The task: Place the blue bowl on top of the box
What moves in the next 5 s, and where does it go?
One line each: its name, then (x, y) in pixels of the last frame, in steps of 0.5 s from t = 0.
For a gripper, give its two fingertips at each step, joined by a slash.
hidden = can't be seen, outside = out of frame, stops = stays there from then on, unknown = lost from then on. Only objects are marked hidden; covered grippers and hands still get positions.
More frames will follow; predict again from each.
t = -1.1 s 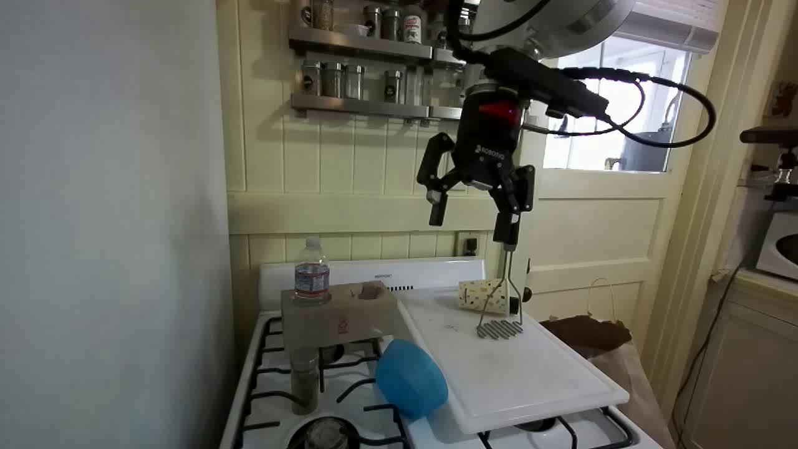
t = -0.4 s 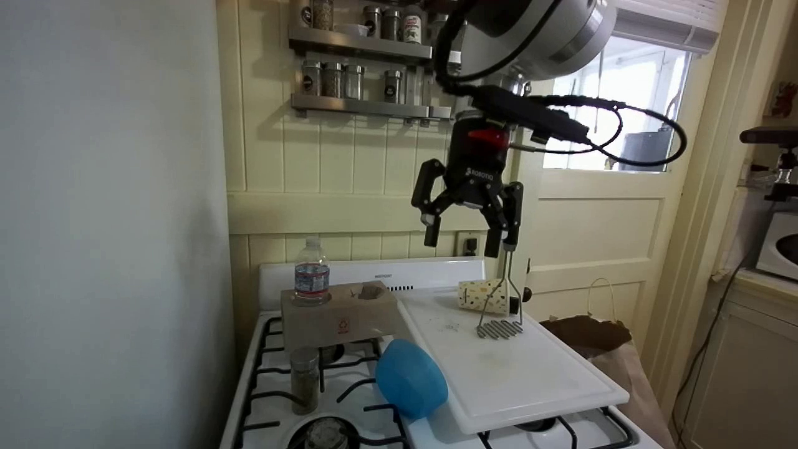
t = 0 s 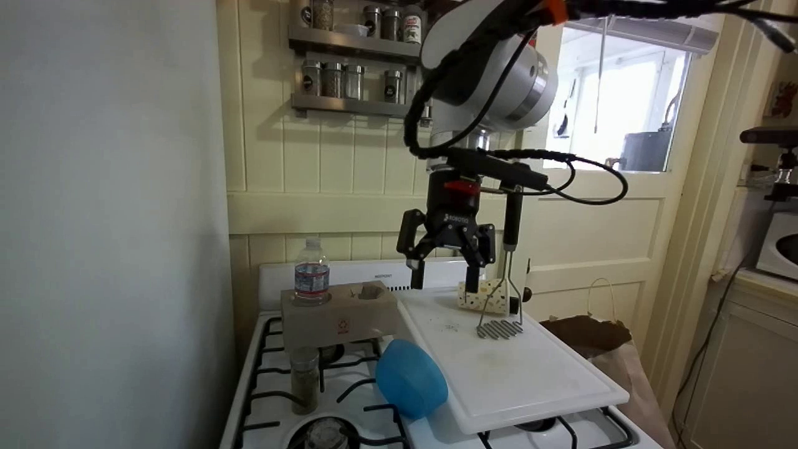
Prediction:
blue plastic bowl: (411, 378) (411, 378) (411, 378) (411, 378) (410, 376) (406, 371) (413, 335) (474, 302) (498, 288) (454, 251) (424, 248)
metal spoon: hidden hidden hidden hidden hidden (423, 357) (412, 369) stops
gripper: (470, 293)/(420, 290) (451, 300)/(402, 298) (434, 329)/(391, 323) (421, 359)/(382, 355) (401, 362)/(387, 360) (387, 344)/(385, 344) (383, 315)/(382, 314) (459, 287)/(458, 287) (488, 278)/(487, 279) (451, 242)/(450, 243) (409, 241)/(408, 242)

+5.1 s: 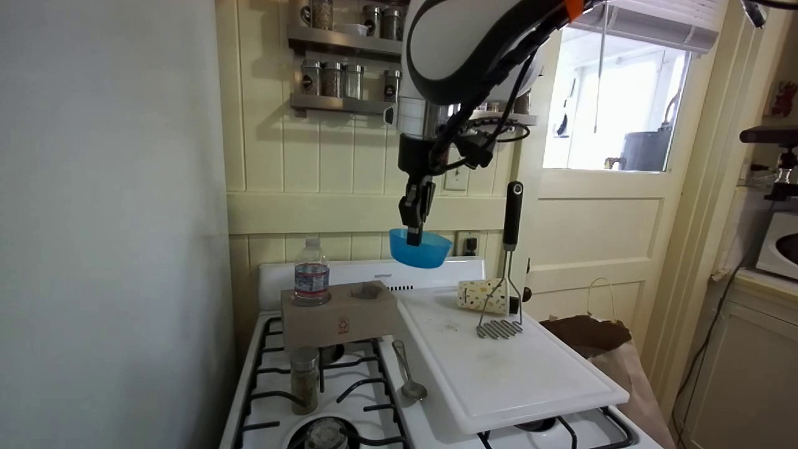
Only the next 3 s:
blue plastic bowl: (420, 248) (419, 247) (385, 254) (377, 262) (368, 269) (361, 275) (361, 279)
gripper: (414, 243)/(413, 244) (416, 242)/(415, 243) (381, 251)/(381, 252) (367, 267)/(367, 268) (358, 271)/(358, 273) (359, 274)/(358, 275) (355, 278)/(355, 281)

